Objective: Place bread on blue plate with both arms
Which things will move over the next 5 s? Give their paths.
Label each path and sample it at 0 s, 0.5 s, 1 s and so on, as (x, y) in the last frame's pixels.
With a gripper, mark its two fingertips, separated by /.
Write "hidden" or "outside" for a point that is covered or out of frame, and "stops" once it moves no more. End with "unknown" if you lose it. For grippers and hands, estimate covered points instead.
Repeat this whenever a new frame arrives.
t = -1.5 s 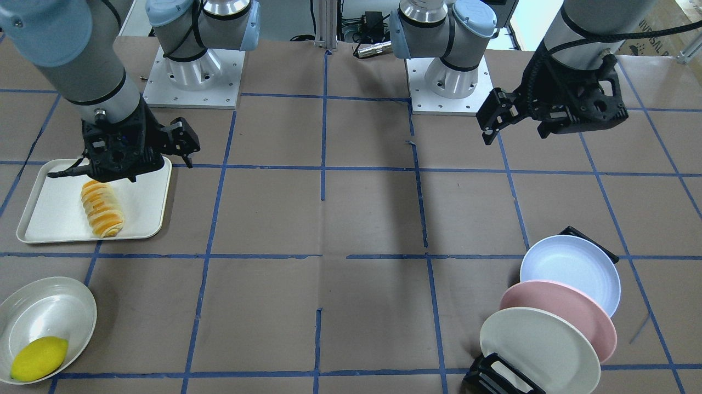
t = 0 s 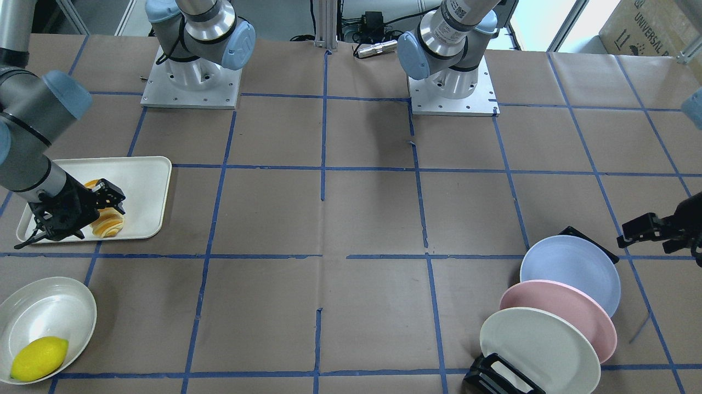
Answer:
striped bread roll: (102, 208) (104, 208) (106, 205) (108, 194) (109, 184) (122, 166) (129, 159) (131, 158) (132, 158) (137, 155) (157, 162)
blue plate: (570, 279) (570, 279) (570, 279) (570, 279) (570, 279) (580, 277) (551, 258) (502, 233) (453, 207) (388, 230) (347, 249)
robot's left gripper: (662, 249)/(620, 244) (653, 288)/(614, 282) (631, 298)/(599, 292) (615, 292)/(603, 290) (610, 291)/(608, 291) (625, 288)/(623, 287) (636, 255)/(634, 255) (590, 209)/(588, 209) (506, 206)/(504, 206) (426, 240)/(424, 239) (371, 260)/(368, 259)
robot's right gripper: (121, 213)/(83, 235) (112, 205)/(75, 225) (109, 210)/(100, 214) (99, 202)/(97, 203) (109, 185)/(106, 186) (123, 167)/(121, 168) (128, 163)/(125, 164) (129, 163)/(126, 164) (130, 163)/(127, 164) (134, 161)/(131, 162) (143, 162)/(140, 163)

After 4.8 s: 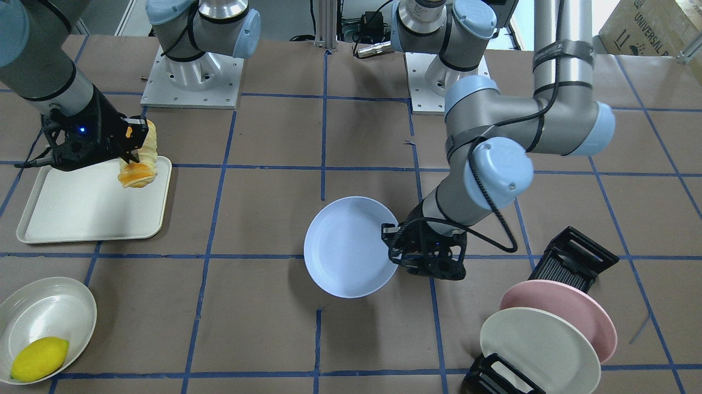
striped bread roll: (139, 153) (176, 171) (213, 190) (251, 212) (288, 240) (326, 267) stops
blue plate: (352, 246) (341, 252) (329, 258) (324, 262) stops
robot's left gripper: (391, 254)/(389, 254) (363, 260)/(360, 260) (377, 260)/(359, 258) (437, 230)/(394, 230) (470, 189)/(423, 190) (495, 159)/(444, 159) (496, 154)/(445, 155) stops
robot's right gripper: (137, 161)/(134, 162) (167, 167)/(164, 168) (213, 191)/(210, 191) (255, 212)/(253, 212) (311, 234)/(309, 235) (328, 259)/(324, 260) (334, 259)/(305, 269) (286, 239)/(238, 257) (232, 188)/(180, 205) (226, 172)/(175, 187) (225, 172)/(175, 187)

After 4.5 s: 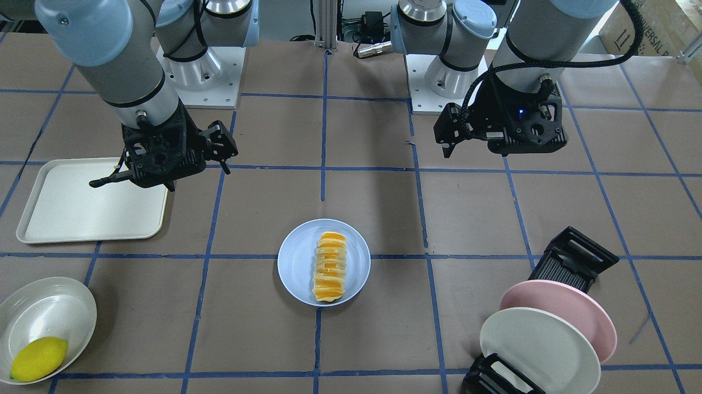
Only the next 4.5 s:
robot's right gripper: (226, 172)/(175, 187) (225, 172)/(175, 187) (221, 172)/(170, 187) (194, 164)/(139, 175) (189, 154)/(132, 162) (189, 147)/(131, 153) (199, 145)/(143, 152) stops

